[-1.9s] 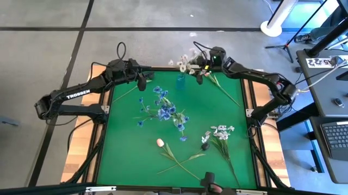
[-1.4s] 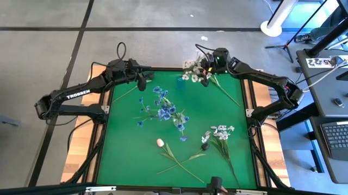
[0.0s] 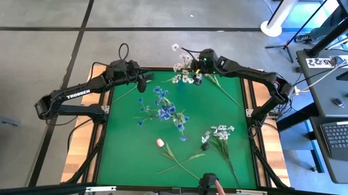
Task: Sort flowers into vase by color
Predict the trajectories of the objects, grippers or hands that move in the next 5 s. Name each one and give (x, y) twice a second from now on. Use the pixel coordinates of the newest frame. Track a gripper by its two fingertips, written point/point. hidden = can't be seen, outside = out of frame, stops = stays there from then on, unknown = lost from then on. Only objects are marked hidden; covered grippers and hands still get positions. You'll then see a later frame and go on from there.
robot's right gripper: (189, 74)/(192, 64) (194, 70)/(198, 60) (197, 68)/(201, 58) (194, 70)/(198, 61) (194, 70)/(198, 61) (192, 71)/(194, 65) (193, 70)/(197, 60) (195, 71)/(200, 60) (200, 71)/(204, 59) (210, 72)/(216, 61) (221, 97)/(227, 88)

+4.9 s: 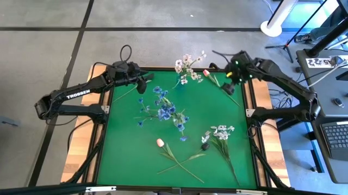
white flower bunch: (222, 145) (222, 145) (222, 145) (222, 145) (222, 138) (222, 129) (225, 100) (223, 73) (214, 58) (206, 51) (203, 51)
robot's right gripper: (219, 90)/(225, 80) (224, 122)/(231, 113) (222, 141)/(231, 134) (220, 152)/(229, 144) (225, 150)/(230, 145) (225, 141)/(226, 140) (217, 104)/(217, 104) (219, 75)/(219, 74) (216, 51)/(216, 51) (200, 55)/(200, 54) (195, 55)/(195, 55)

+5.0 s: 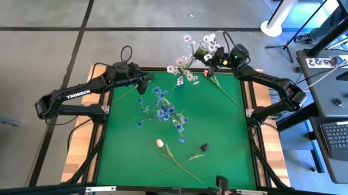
pale pink flower bunch: (182, 72) (180, 72) (181, 72) (181, 72) (158, 68) (160, 74) (162, 80) stops
white flower bunch: (203, 51) (198, 53) (197, 52) (202, 51) (192, 55) (194, 55) stops
blue glass vase: (181, 82) (181, 82) (181, 82) (181, 82) (176, 82) (182, 85) (188, 88) stops
robot's left gripper: (149, 74)/(152, 78) (149, 73)/(152, 77) (149, 73)/(152, 77) (149, 73)/(152, 77) (149, 73)/(152, 77) (149, 73)/(152, 77) (150, 70)/(153, 74) (163, 61)/(165, 66) (177, 64)/(178, 69) (179, 69)/(179, 75) (179, 68)/(179, 70)
robot's right gripper: (195, 55)/(195, 55) (193, 58)/(193, 58) (192, 58)/(192, 57) (193, 56)/(193, 55) (187, 61)/(187, 60) (187, 62)/(187, 62) (190, 61)/(190, 61) (187, 60)/(187, 60) stops

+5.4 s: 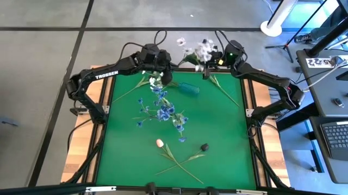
pale pink flower bunch: (163, 81) (163, 81) (163, 81) (163, 81) (163, 81) (161, 80) (157, 77) (152, 70) (145, 52) (147, 48) (172, 46)
white flower bunch: (196, 54) (178, 32) (163, 25) (152, 29) (150, 30) (150, 31) (144, 30) (130, 28) (113, 27) (110, 25) (116, 28)
blue glass vase: (189, 89) (189, 89) (189, 89) (189, 89) (189, 89) (188, 88) (184, 85) (179, 77) (171, 70) (173, 69) (183, 73)
robot's left gripper: (178, 67)/(178, 68) (167, 55)/(167, 55) (163, 53)/(163, 53) (158, 59)/(158, 60) (159, 62)/(159, 63) (159, 63)/(159, 63) (158, 63)/(158, 63) (149, 59)/(149, 59) (143, 55)/(143, 56) (142, 53)/(142, 54) (150, 55)/(150, 56)
robot's right gripper: (188, 59)/(187, 56) (194, 71)/(195, 60) (191, 83)/(193, 74) (190, 89)/(193, 81) (190, 92)/(192, 85) (190, 94)/(192, 88) (183, 94)/(184, 88) (180, 84)/(182, 79) (172, 78)/(172, 72) (173, 77)/(172, 70) (179, 80)/(179, 72)

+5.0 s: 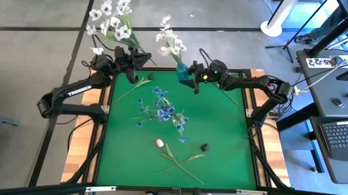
pale pink flower bunch: (172, 46) (174, 45) (175, 45) (176, 46) (175, 46) (167, 47) (159, 47) (155, 48) (154, 49) (154, 49) (156, 46)
white flower bunch: (116, 28) (133, 28) (149, 29) (159, 34) (156, 42) (151, 45) (145, 47) (142, 50) (140, 53) (138, 54) (140, 47)
blue glass vase: (183, 73) (182, 73) (181, 73) (181, 73) (181, 72) (180, 70) (179, 68) (178, 68) (178, 68) (178, 68) (180, 65)
robot's left gripper: (150, 55)/(150, 56) (162, 57)/(162, 57) (175, 54)/(175, 55) (179, 61)/(179, 61) (180, 66)/(180, 66) (179, 66)/(179, 68) (169, 62)/(171, 68) (165, 62)/(169, 68) (158, 63)/(162, 70) (145, 63)/(149, 69) (137, 71)/(140, 77)
robot's right gripper: (179, 80)/(179, 72) (178, 80)/(178, 72) (177, 80)/(178, 73) (177, 80)/(178, 72) (176, 78)/(177, 70) (176, 78)/(177, 70) (176, 74)/(177, 67) (176, 74)/(177, 66) (176, 75)/(177, 67) (176, 74)/(177, 66) (178, 71)/(179, 64)

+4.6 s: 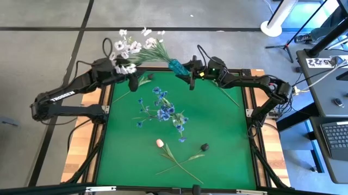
pale pink flower bunch: (154, 49) (156, 45) (156, 45) (161, 44) (164, 43) (160, 48) (159, 51) (160, 51) (162, 51) stops
white flower bunch: (138, 53) (141, 45) (141, 46) (146, 42) (148, 41) (144, 46) (141, 52) (143, 52) (144, 51) (146, 51) (147, 50)
robot's left gripper: (142, 64)/(146, 70) (138, 72)/(141, 78) (150, 75)/(151, 81) (168, 65)/(168, 71) (174, 63)/(174, 69) (173, 60)/(173, 66) (174, 65)/(174, 71) (174, 67)/(174, 73) (176, 69)/(176, 75) stops
robot's right gripper: (176, 74)/(177, 66) (178, 71)/(179, 63) (177, 73)/(178, 65) (176, 76)/(176, 68) (176, 78)/(176, 70) (176, 80)/(176, 73) stops

